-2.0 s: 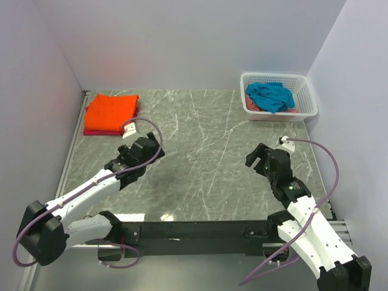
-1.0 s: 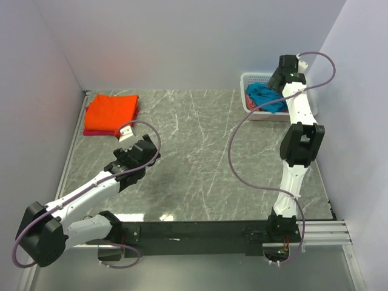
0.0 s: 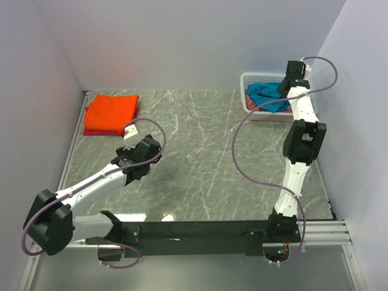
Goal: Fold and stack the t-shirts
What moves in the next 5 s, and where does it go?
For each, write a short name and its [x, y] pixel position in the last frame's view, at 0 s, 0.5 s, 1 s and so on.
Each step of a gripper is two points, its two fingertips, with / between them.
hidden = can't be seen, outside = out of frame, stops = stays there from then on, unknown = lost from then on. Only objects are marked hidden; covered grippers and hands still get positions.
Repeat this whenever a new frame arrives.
teal t-shirt: [270, 97] [268, 89] [242, 86] [185, 101] [196, 158] [197, 159] [197, 159] [197, 159] [197, 162] [193, 161] [190, 137]
robot's left gripper: [133, 159]/[153, 150] [134, 154]/[153, 144] [133, 157]/[151, 146] [126, 161]/[143, 149] [129, 167]/[147, 155] [134, 175]/[152, 164] [139, 172]/[154, 162] [154, 170]/[154, 170] [151, 168]/[151, 168] [142, 160]/[142, 160] [126, 138]/[126, 138]
robot's right gripper: [283, 94]/[283, 94] [282, 62]/[282, 62] [247, 43]/[247, 43] [212, 33]/[212, 33] [243, 131]/[252, 135] [245, 141]/[260, 147] [230, 123]/[245, 126] [215, 113]/[228, 116] [212, 121]/[220, 122] [222, 124]/[222, 124] [260, 90]/[260, 90]

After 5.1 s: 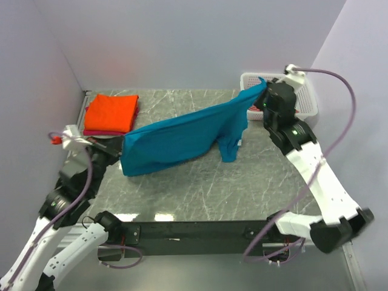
teal t-shirt: [189, 133] [207, 137] [198, 163] [189, 185] [185, 187] [181, 189] [183, 187] [192, 184] [193, 180] [195, 175] [196, 170]
robot's left gripper: [122, 135]/[122, 135] [101, 125]/[101, 125] [114, 98]/[114, 98] [116, 149]/[132, 135] [121, 154]/[137, 141] [122, 159]/[139, 146] [125, 158]/[142, 146] [128, 158]/[145, 147] [135, 152]/[151, 143] [139, 141]/[155, 132] [141, 136]/[157, 128]
robot's right gripper: [264, 90]/[264, 90] [318, 98]/[318, 98] [296, 69]/[296, 69] [223, 130]/[237, 129] [221, 141]/[235, 142] [210, 154]/[224, 155] [220, 150]/[233, 152] [237, 147]/[251, 150] [237, 141]/[250, 143] [240, 135]/[254, 136] [243, 131]/[257, 132]

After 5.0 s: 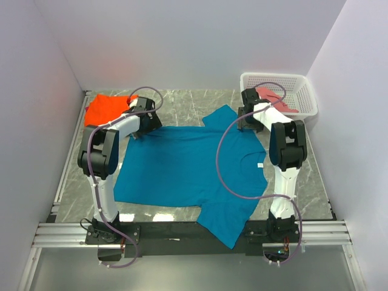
robot's left gripper: [141, 136]/[157, 128] [132, 144]/[149, 133] [116, 189]/[129, 172] [119, 200]/[130, 180] [123, 210]/[132, 192] [124, 199]/[124, 199] [124, 198]/[124, 198] [125, 196]/[125, 196] [124, 196]/[124, 196] [122, 193]/[122, 193] [122, 189]/[122, 189]
robot's right gripper: [243, 131]/[257, 132] [240, 135]/[255, 137] [231, 160]/[245, 162] [232, 151]/[246, 153] [232, 144]/[246, 147] [234, 143]/[249, 146] [218, 178]/[233, 175] [216, 236]/[226, 226] [229, 231]/[229, 231] [232, 234]/[232, 234] [236, 205]/[236, 205]

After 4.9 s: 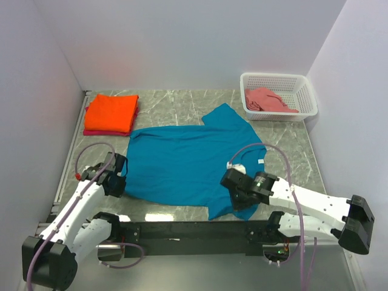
teal t-shirt: [198, 164] [197, 158] [196, 153] [196, 150] [196, 150] [196, 150] [196, 153] [192, 170] stops
robot's left gripper: [122, 190]/[122, 190] [126, 172]/[126, 172] [128, 158]/[128, 158] [128, 153]/[129, 151] [124, 158]/[134, 141] [131, 162]/[143, 146] [131, 169]/[142, 153] [123, 198]/[134, 180] [124, 178]/[136, 160] [125, 177]/[137, 160] [118, 174]/[130, 156]
robot's right gripper: [235, 208]/[235, 208] [240, 172]/[240, 172] [240, 150]/[240, 150] [235, 135]/[235, 135] [228, 138]/[242, 136] [226, 156]/[240, 157] [233, 173]/[247, 177] [237, 191]/[252, 198] [222, 165]/[236, 171] [212, 153]/[226, 159] [214, 135]/[229, 140]

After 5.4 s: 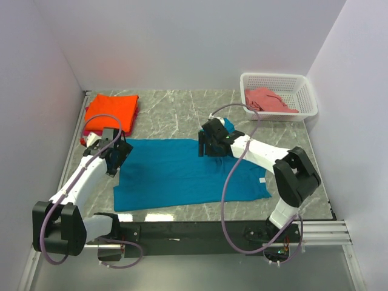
robot's left gripper: [116, 170]/[128, 152] [115, 175]/[126, 157] [115, 174]/[126, 156] [114, 175]/[126, 156] [114, 175]/[126, 157] [114, 175]/[126, 157] [114, 174]/[126, 156] [122, 150]/[133, 137] [128, 142]/[137, 133] [130, 148]/[137, 141] [134, 144]/[135, 143]
robot's right gripper: [201, 153]/[215, 153] [211, 161]/[215, 161] [212, 160]/[214, 160] [211, 163]/[214, 163] [212, 163]/[212, 163] [207, 161]/[207, 161] [197, 162]/[203, 161] [203, 145]/[219, 145] [218, 162]/[233, 163] [221, 161]/[237, 163] [221, 159]/[237, 160]

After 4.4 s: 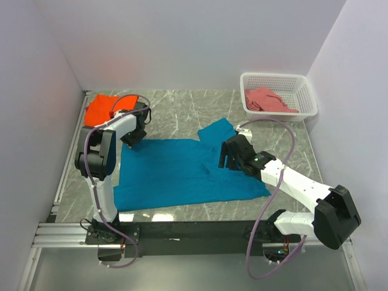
teal t-shirt: [192, 170] [192, 170] [192, 170] [192, 170] [192, 170] [192, 170] [191, 171] [191, 173] [190, 175] [191, 176] [191, 180]
robot's left gripper: [130, 148]/[137, 141] [133, 145]/[136, 142] [134, 145]/[134, 145] [135, 147]/[135, 147] [135, 147]/[135, 147] [136, 147]/[136, 147] [136, 149]/[136, 149] [134, 157]/[134, 157] [128, 144]/[128, 144] [127, 155]/[127, 155] [128, 167]/[128, 166]
robot's right gripper: [221, 162]/[237, 163] [222, 161]/[238, 163] [218, 127]/[233, 130] [211, 118]/[224, 118] [218, 123]/[223, 123] [225, 127]/[225, 127] [229, 127]/[229, 127] [236, 138]/[236, 138] [241, 143]/[241, 143] [241, 145]/[241, 145] [239, 161]/[239, 161]

